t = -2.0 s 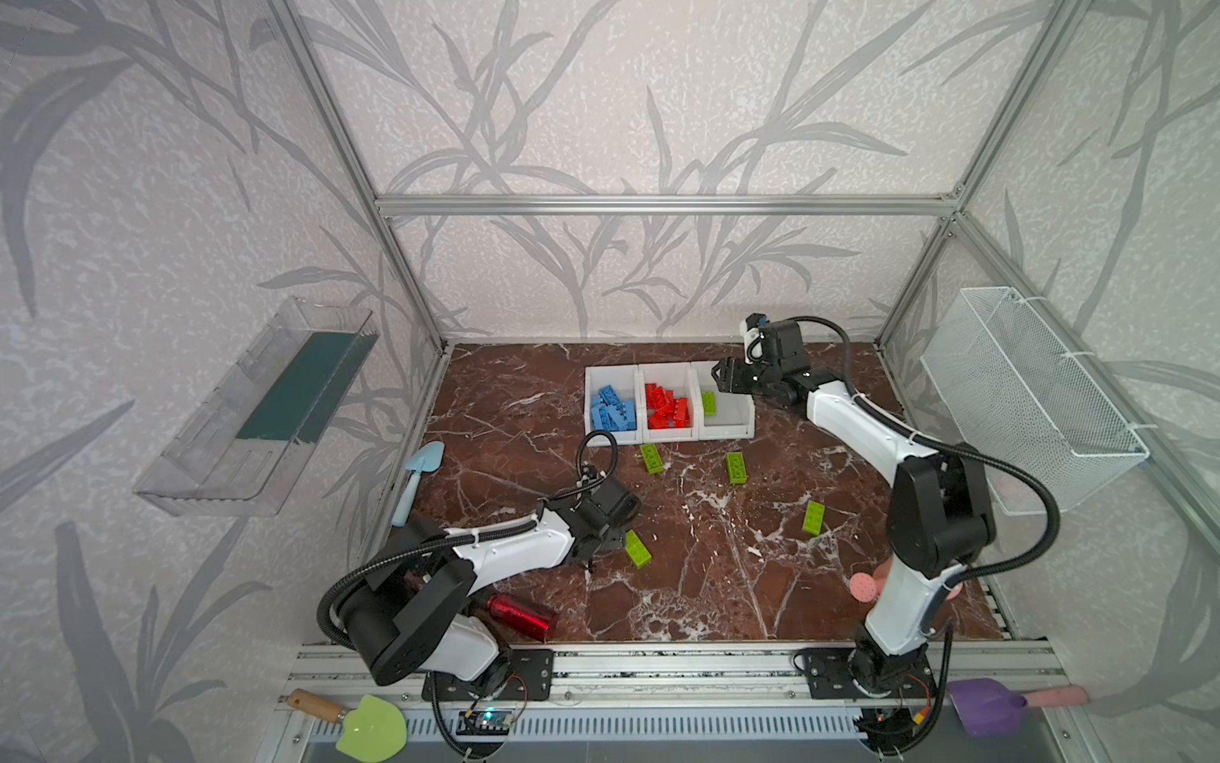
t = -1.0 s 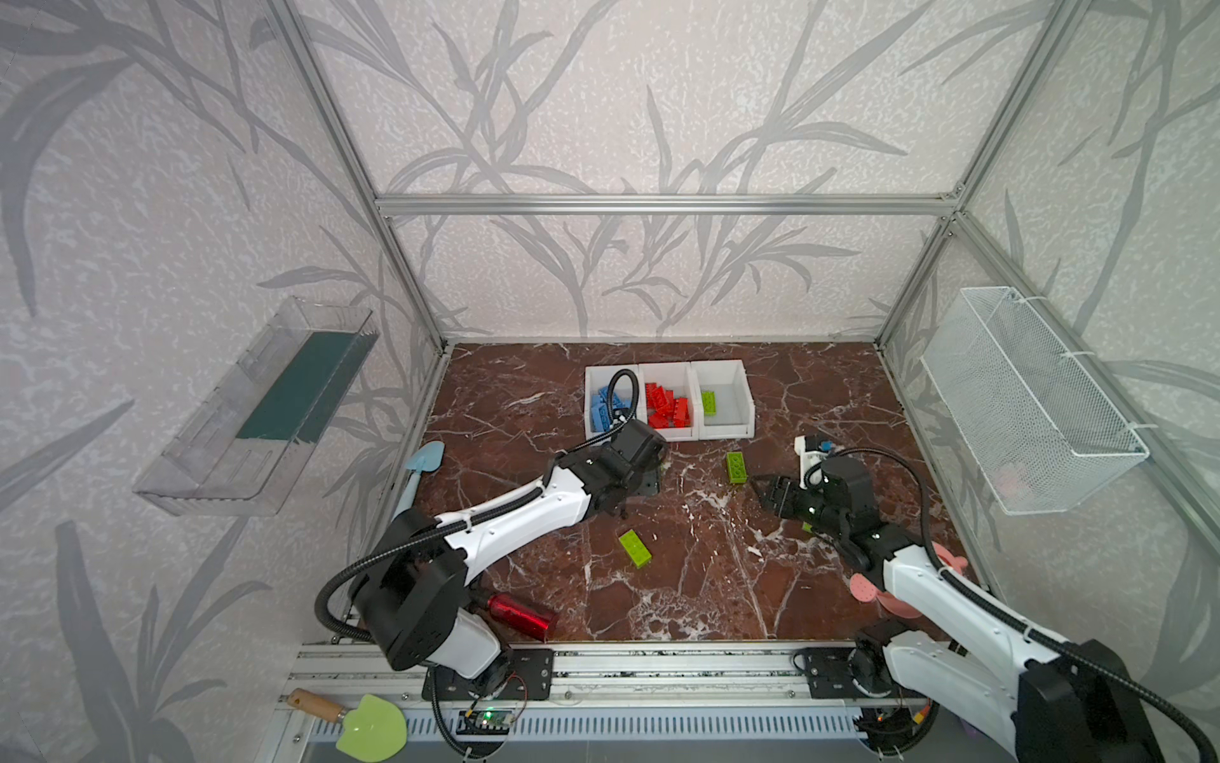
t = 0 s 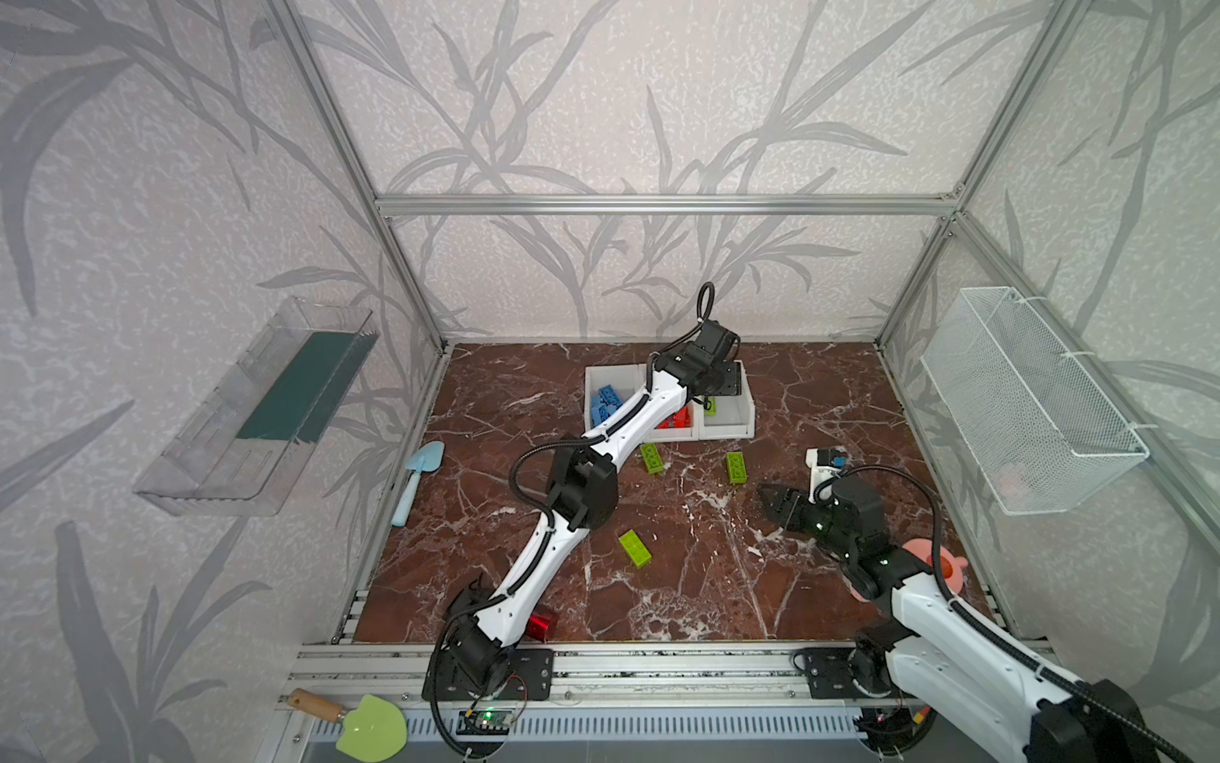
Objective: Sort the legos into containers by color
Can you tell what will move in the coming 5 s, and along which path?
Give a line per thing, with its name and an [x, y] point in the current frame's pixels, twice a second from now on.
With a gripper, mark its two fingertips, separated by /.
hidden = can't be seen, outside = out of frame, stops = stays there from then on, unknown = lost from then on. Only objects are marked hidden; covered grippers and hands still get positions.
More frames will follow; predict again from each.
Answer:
green lego brick: [736, 467] [736, 467] hidden hidden hidden hidden [719, 385] hidden hidden [722, 391] [722, 391]
robot's left gripper: [709, 379]/[737, 379] [706, 384]/[739, 383] [687, 377]/[729, 376] [625, 438]/[668, 436] [581, 501]/[625, 498] [573, 515]/[617, 511] [573, 523]/[617, 521] [571, 533]/[615, 531] [595, 549]/[641, 549] [614, 554]/[657, 552] [637, 550]/[659, 549]
robot's right gripper: [757, 488]/[783, 493] [755, 490]/[783, 496] [741, 477]/[772, 482] [728, 469]/[759, 470] [725, 477]/[746, 475] [730, 475]/[745, 474] [713, 399]/[728, 398] [710, 396]/[724, 396] [706, 391]/[733, 393] [732, 402]/[759, 404] [738, 434]/[766, 436]

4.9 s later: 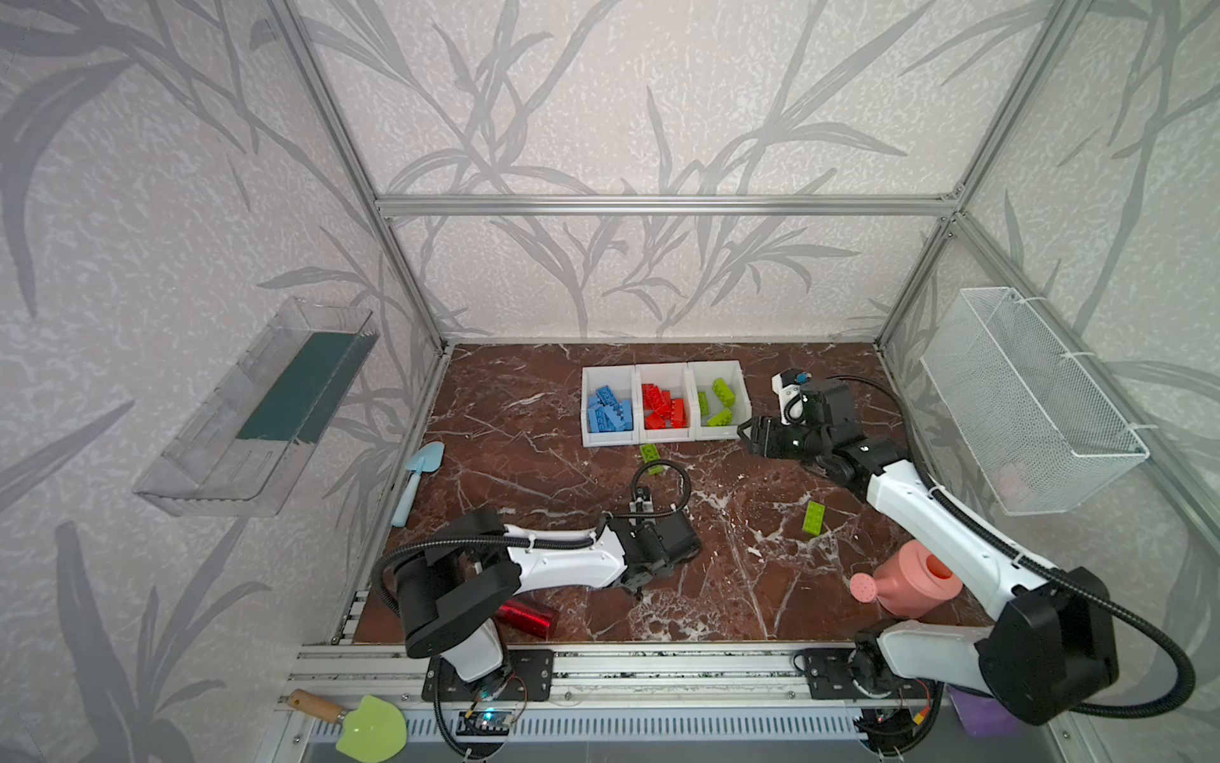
green lego brick: [814, 517] [814, 517] [814, 517] hidden hidden hidden hidden hidden [783, 460] [724, 381] [718, 393]
robot's left gripper: [634, 550]/[660, 550] [644, 546]/[659, 546] [679, 465]/[695, 466] [713, 398]/[727, 399] [717, 395]/[730, 397] [712, 392]/[744, 396] [709, 422]/[746, 427] [686, 458]/[722, 463] [642, 490]/[678, 492] [612, 523]/[648, 523] [609, 533]/[644, 533]
robot's right gripper: [738, 430]/[765, 432] [741, 446]/[767, 449] [756, 473]/[785, 478] [774, 487]/[804, 496] [783, 489]/[814, 500] [791, 496]/[827, 512] [797, 506]/[829, 523] [793, 512]/[810, 521] [777, 469]/[791, 475] [724, 388]/[736, 391] [704, 381]/[716, 383]

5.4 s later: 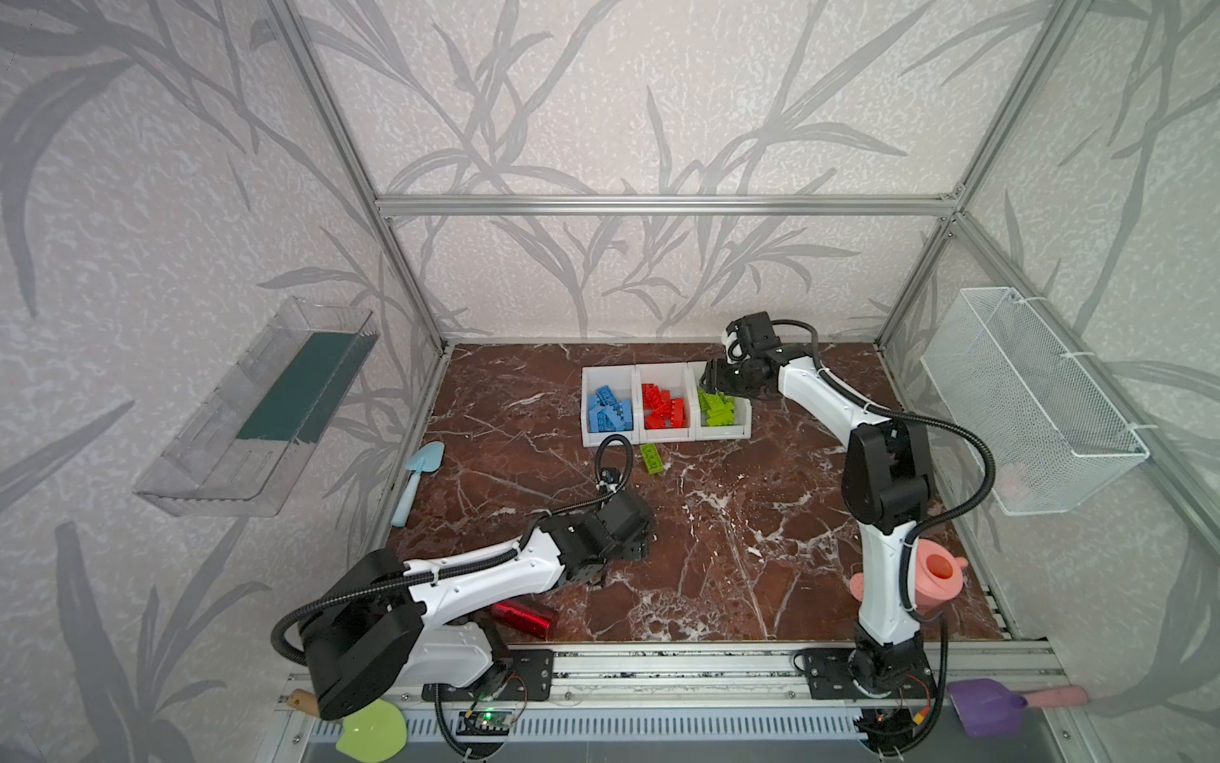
green lego brick: [652, 458] [652, 458] hidden hidden hidden hidden hidden hidden hidden hidden [711, 395]
robot's left gripper: [607, 530]/[643, 529] [613, 502]/[656, 500] [633, 472]/[673, 468] [643, 460]/[672, 457] [650, 462]/[664, 461] [662, 445]/[677, 446] [710, 401]/[725, 403] [710, 388]/[728, 391] [690, 384]/[729, 388] [539, 407]/[584, 396] [466, 473]/[516, 461]
robot's right gripper: [699, 383]/[724, 387] [715, 379]/[747, 383] [756, 457]/[790, 462] [772, 490]/[805, 496] [771, 484]/[804, 490] [772, 486]/[804, 492] [773, 489]/[804, 494] [766, 491]/[796, 495] [768, 480]/[809, 485] [784, 456]/[834, 457] [795, 451]/[844, 454]

